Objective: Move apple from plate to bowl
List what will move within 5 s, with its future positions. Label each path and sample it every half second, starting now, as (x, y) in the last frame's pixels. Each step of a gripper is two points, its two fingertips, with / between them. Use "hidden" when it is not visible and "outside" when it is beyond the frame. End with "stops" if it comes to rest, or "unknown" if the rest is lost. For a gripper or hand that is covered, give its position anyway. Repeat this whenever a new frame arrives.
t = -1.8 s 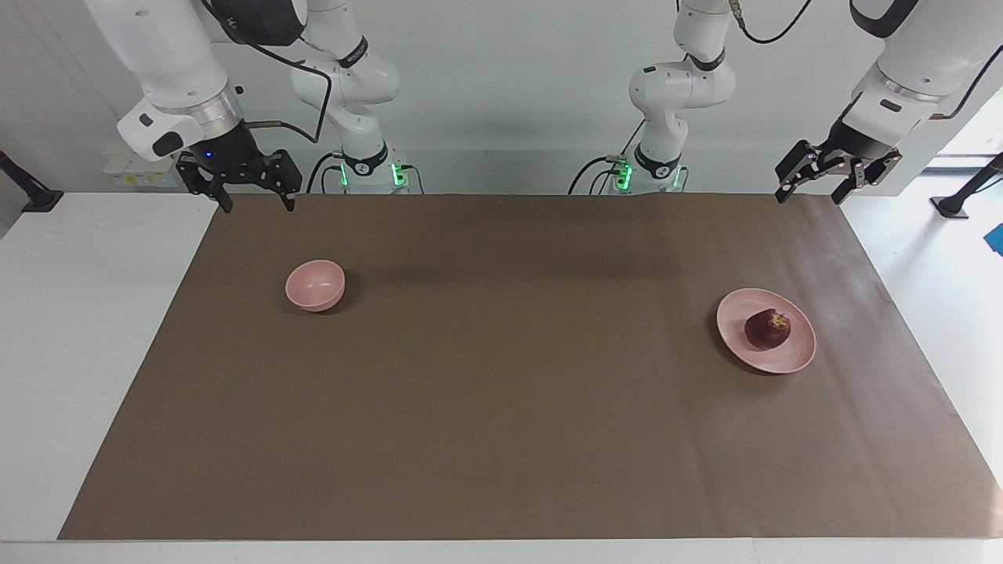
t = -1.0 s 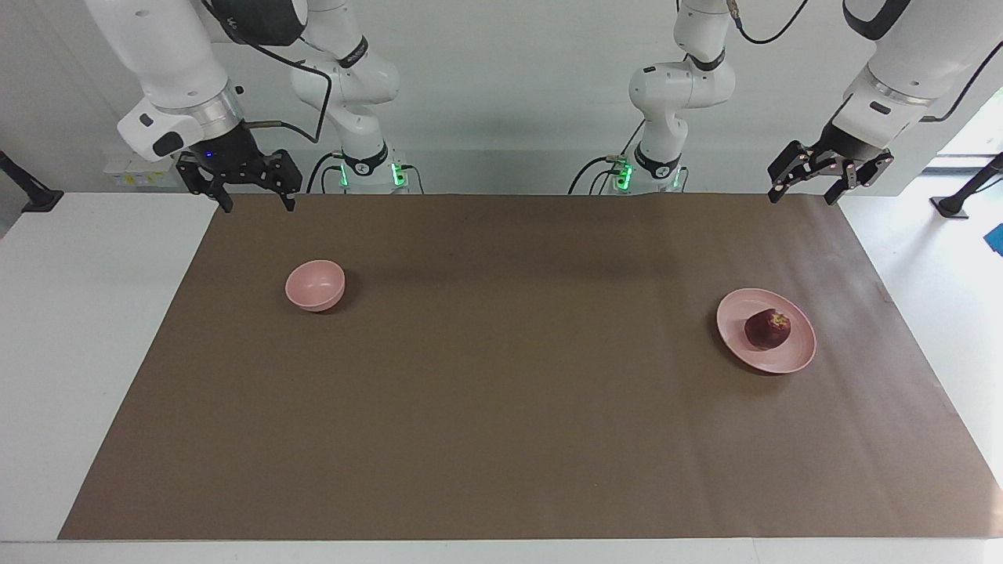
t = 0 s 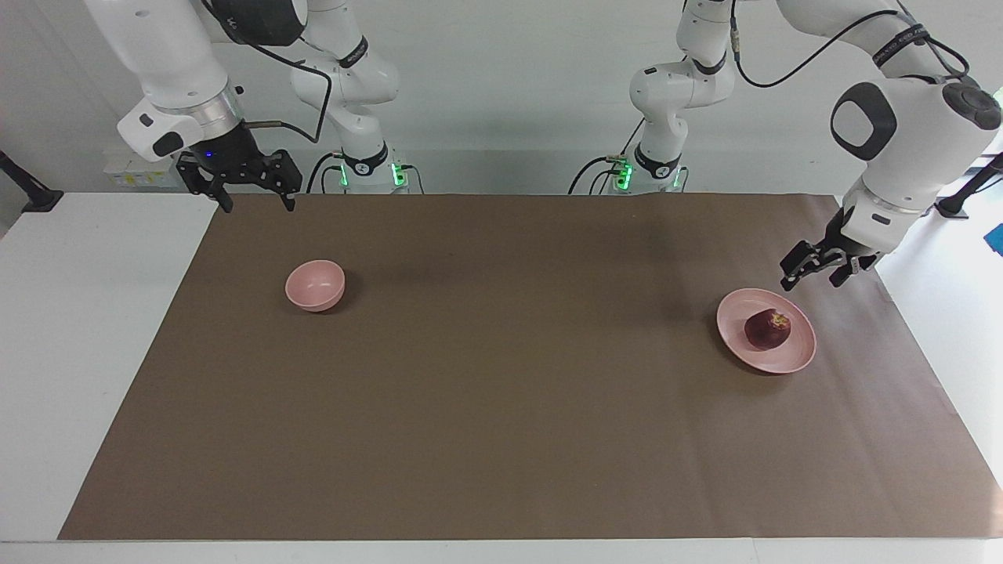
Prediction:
red apple: (766, 329) (766, 329) (766, 329) (763, 329) (763, 329) (762, 328) (754, 312) (735, 283) (690, 254) (633, 244) (593, 238)
robot's left gripper: (788, 289)/(833, 285) (771, 334)/(810, 326) (756, 339)/(794, 331) (746, 335)/(783, 328) (748, 332)/(775, 327) (755, 335)/(778, 331) (751, 315)/(764, 315) (735, 284)/(744, 289) (709, 248)/(706, 258) (602, 245)/(605, 254) (586, 231)/(592, 240)
robot's right gripper: (232, 208)/(290, 207) (232, 208)/(290, 207) (232, 208)/(290, 207) (235, 210)/(292, 209) (248, 221)/(304, 219) (309, 235)/(359, 226) (370, 260)/(410, 247) (446, 258)/(484, 256) (493, 236)/(524, 247) (533, 219)/(551, 245) (557, 222)/(557, 259)

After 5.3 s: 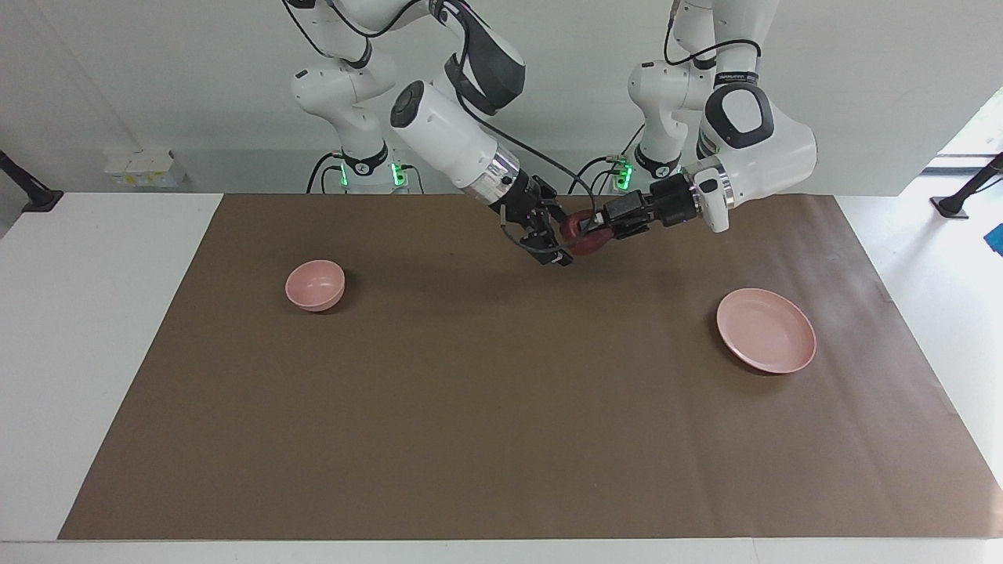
red apple: (585, 232) (583, 227) (583, 227) (563, 225) (493, 224) (396, 234) (315, 238) (294, 255) (308, 276) (317, 286) (323, 287)
robot's left gripper: (582, 229)/(588, 239) (576, 226)/(582, 236) (577, 226)/(583, 237) (597, 215)/(616, 224) (676, 213)/(714, 213) (728, 208)/(775, 209) (784, 184)/(840, 183) (785, 183)/(840, 185) (801, 181)/(859, 183) (794, 191)/(849, 191) (788, 188)/(842, 188)
robot's right gripper: (567, 223)/(568, 261) (578, 219)/(581, 256) (581, 222)/(586, 251) (559, 224)/(570, 249) (492, 224)/(514, 239) (386, 240)/(417, 246) (301, 239)/(340, 246) (270, 256)/(306, 262) (299, 280)/(330, 285) (303, 292)/(334, 297) (289, 276)/(329, 283)

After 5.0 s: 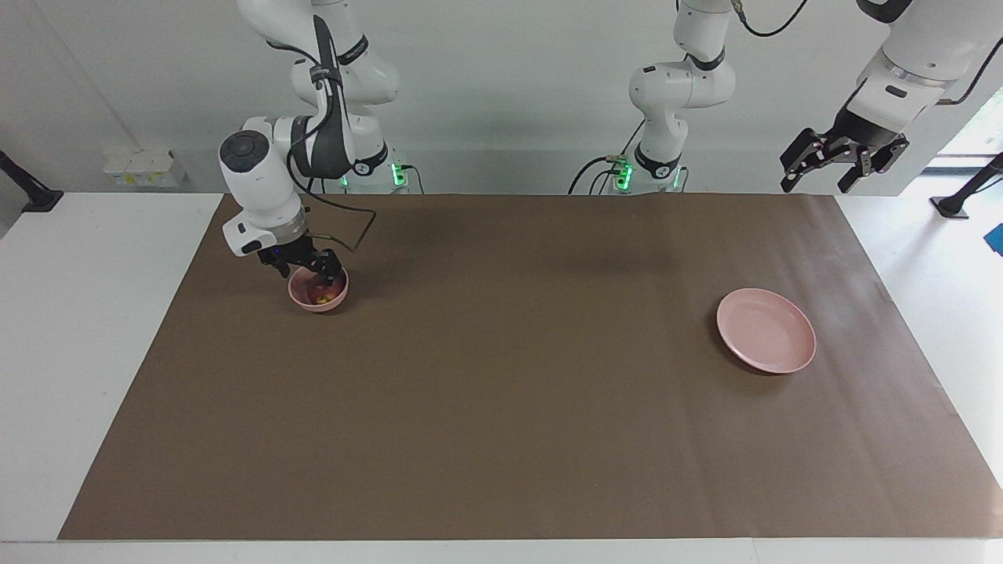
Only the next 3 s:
robot's right gripper: (289, 276)/(329, 283) (256, 249)/(304, 256) (223, 209)/(277, 217) stops

